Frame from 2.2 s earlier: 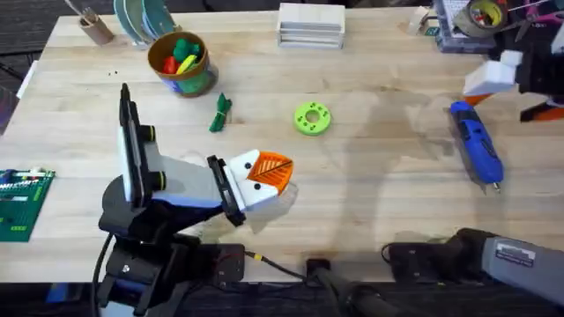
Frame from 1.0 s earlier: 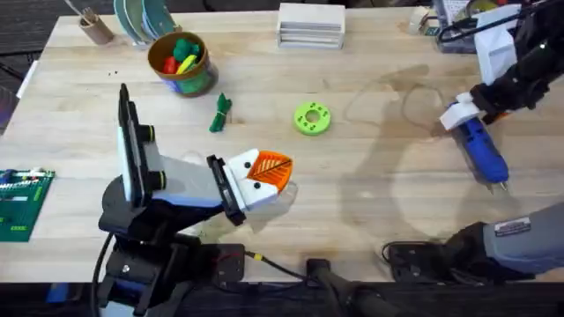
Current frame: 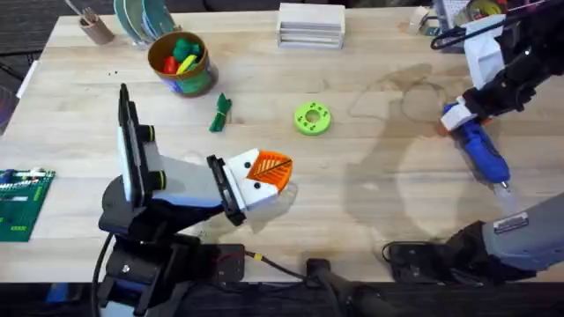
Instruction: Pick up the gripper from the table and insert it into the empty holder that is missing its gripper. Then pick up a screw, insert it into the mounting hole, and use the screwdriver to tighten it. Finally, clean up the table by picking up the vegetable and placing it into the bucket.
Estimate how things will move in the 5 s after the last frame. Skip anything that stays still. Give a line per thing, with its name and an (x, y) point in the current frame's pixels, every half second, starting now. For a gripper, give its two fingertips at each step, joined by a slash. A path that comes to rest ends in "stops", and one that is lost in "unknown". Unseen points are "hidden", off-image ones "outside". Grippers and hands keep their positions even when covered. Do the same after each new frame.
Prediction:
blue electric screwdriver: (477, 144) (474, 135) (472, 126) (484, 106) (523, 87) (534, 100) (496, 93) (442, 66) (358, 69) (273, 72) (253, 82)
right gripper: (442, 133)/(475, 122) (446, 120)/(479, 113) (450, 107)/(484, 105) (467, 82)/(503, 83) (517, 53)/(542, 59) (546, 53)/(562, 67) (513, 46)/(544, 59) (448, 31)/(487, 33) (350, 46)/(392, 32) (251, 60)/(298, 31) (227, 76)/(274, 42)

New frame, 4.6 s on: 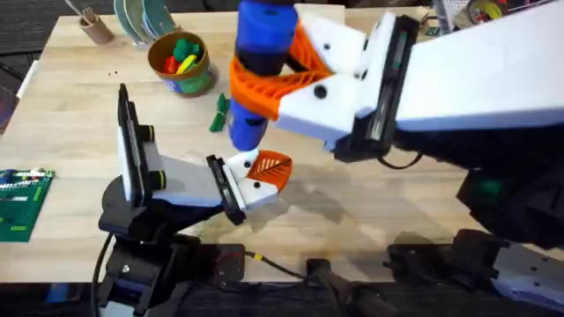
blue electric screwdriver: (256, 72) (253, 85) (249, 90) (247, 86) (247, 86) (247, 88) (247, 89) (247, 90) (248, 90) (251, 92) (268, 45)
right gripper: (232, 63)/(279, 31) (226, 79)/(273, 45) (222, 85)/(267, 52) (219, 80)/(265, 48) (220, 80)/(265, 48) (220, 80)/(265, 49) (220, 81)/(265, 51) (219, 81)/(265, 51) (220, 81)/(266, 52) (225, 83)/(271, 54) (248, 33)/(297, 22)

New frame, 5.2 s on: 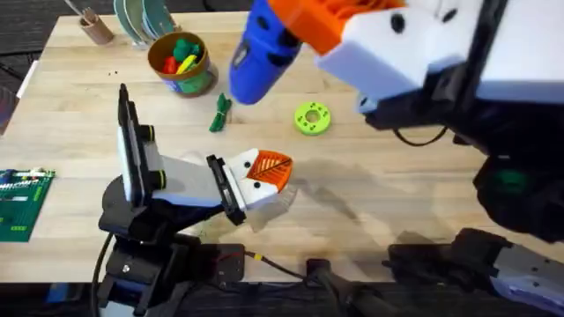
blue electric screwdriver: (278, 13) (345, 37) hidden hidden (377, 78) stops
left gripper: (292, 159)/(293, 163) (292, 159)/(293, 163) (292, 159)/(293, 163) (292, 159)/(293, 163) (286, 149)/(298, 173) (280, 140)/(303, 183) (231, 120)/(274, 156) (151, 91)/(221, 107) (166, 89)/(228, 102) (188, 101)/(242, 111) (197, 112)/(248, 122)
right gripper: (263, 0)/(314, 0) (326, 30)/(354, 6) (342, 61)/(360, 39) (359, 92)/(365, 71) (351, 104)/(374, 58) (348, 95)/(384, 52) (352, 87)/(376, 50) (358, 83)/(358, 54) (358, 85)/(365, 59) (360, 89)/(376, 65) (360, 89)/(376, 65)

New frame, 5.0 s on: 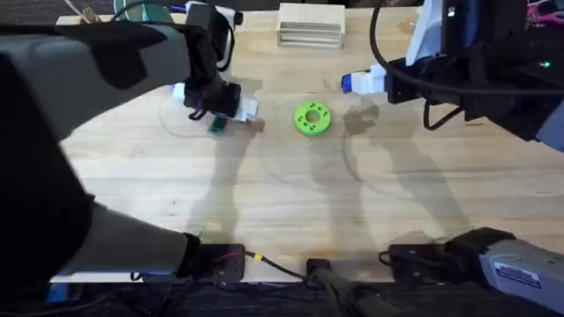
green toy asparagus bundle: (220, 113) (222, 114) (218, 103) (194, 78) (157, 51) (146, 47) (139, 53) (136, 65) stops
left gripper: (197, 112)/(248, 122) (212, 115)/(236, 121) (211, 102)/(227, 106) (189, 76)/(201, 79) (154, 47)/(170, 49) (145, 40)/(173, 42) (109, 27)/(151, 28) (56, 10)/(113, 8) (50, 22)/(103, 2) (73, 47)/(115, 19) (100, 75)/(137, 43)

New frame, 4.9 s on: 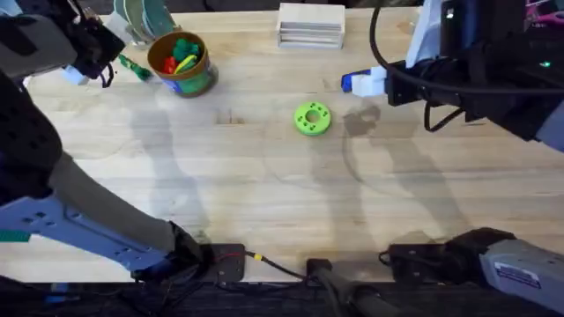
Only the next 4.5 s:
green toy asparagus bundle: (135, 68) (135, 68) (134, 68) (133, 68) (128, 64) (121, 53) (131, 44) (164, 56) (167, 60) (167, 61)
left gripper: (97, 72)/(135, 41) (115, 85)/(148, 53) (120, 80)/(144, 57) (125, 75)/(139, 62) (123, 68)/(132, 60) (117, 57)/(126, 48) (128, 48)/(138, 39) (158, 60)/(172, 49) (149, 63)/(179, 42) (147, 46)/(185, 28)

